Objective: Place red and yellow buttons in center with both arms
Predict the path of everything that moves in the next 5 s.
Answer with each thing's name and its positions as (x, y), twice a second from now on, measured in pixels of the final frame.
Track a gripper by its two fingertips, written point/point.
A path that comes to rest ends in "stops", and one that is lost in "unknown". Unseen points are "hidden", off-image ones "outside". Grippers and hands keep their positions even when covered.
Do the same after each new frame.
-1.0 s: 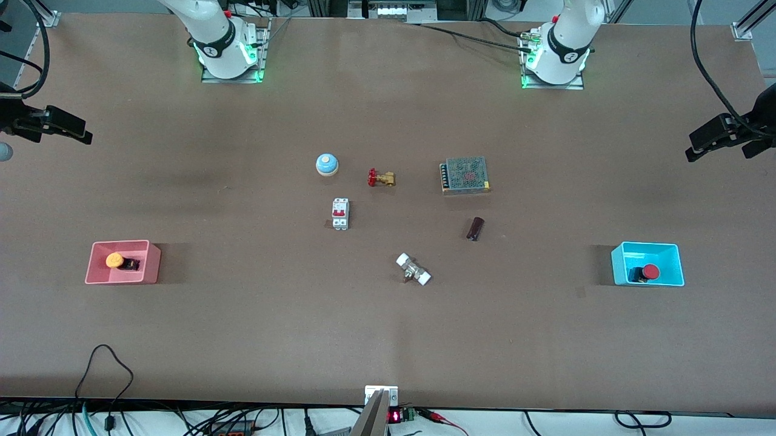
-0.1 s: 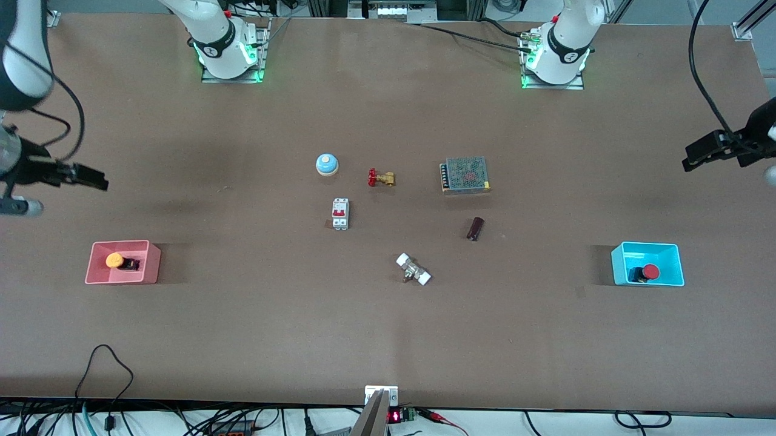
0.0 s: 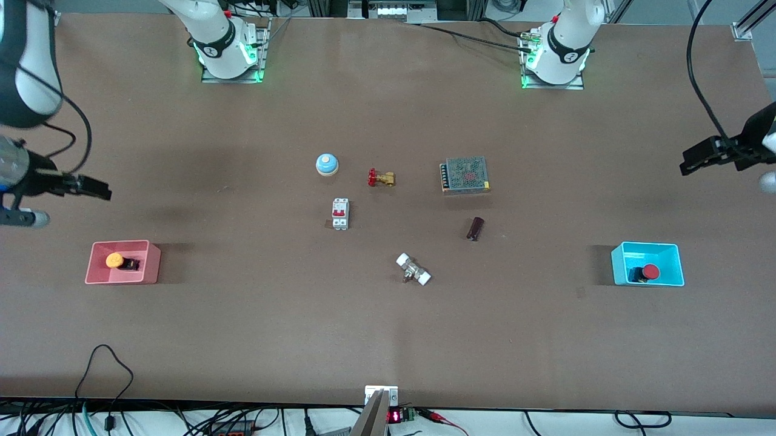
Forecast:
yellow push button: (121, 262) (121, 262) (121, 262) (121, 262) (121, 262) (121, 262) (121, 262) (120, 262) (115, 261) (109, 259) (162, 254)
red push button: (646, 272) (646, 272) (646, 272) (646, 272) (651, 272) (660, 270) (669, 269) (633, 266) (570, 260) (546, 257) (543, 257)
robot's left gripper: (683, 170)/(734, 166) (673, 219)/(718, 216) (657, 257)/(696, 258) (645, 267)/(681, 269) (635, 269)/(666, 271) (643, 270)/(657, 270) (663, 265)/(680, 266) (625, 262)/(641, 262) (559, 256)/(573, 253) (540, 255)/(554, 252) (535, 259)/(558, 254)
robot's right gripper: (64, 191)/(106, 195) (80, 236)/(119, 241) (86, 257)/(124, 260) (94, 261)/(130, 262) (97, 263)/(133, 262) (103, 267)/(138, 266) (103, 264)/(134, 264) (110, 264)/(131, 264) (111, 267)/(126, 266) (89, 265)/(107, 263) (156, 260)/(173, 257)

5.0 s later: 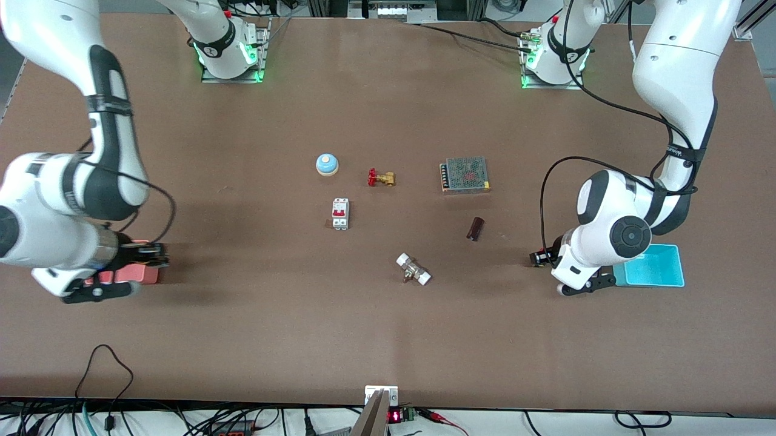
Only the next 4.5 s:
yellow push button: (154, 256) (235, 242) (271, 236) (276, 234) (282, 233) stops
robot's left gripper: (535, 258)/(556, 253) (556, 262)/(591, 256) (596, 237)/(637, 232) (617, 218)/(662, 213) (652, 186)/(701, 182) (677, 154)/(729, 149) (669, 135)/(718, 133) (679, 139)/(730, 136) (715, 136)/(768, 132) (717, 143)/(768, 141)
robot's right gripper: (146, 260)/(163, 258) (226, 247)/(242, 245) (259, 241)/(275, 239) (278, 235)/(293, 234) (277, 236)/(292, 235) (268, 235)/(300, 236) (252, 236)/(287, 239) (199, 218)/(238, 224) (113, 211)/(155, 218) (46, 186)/(90, 193)

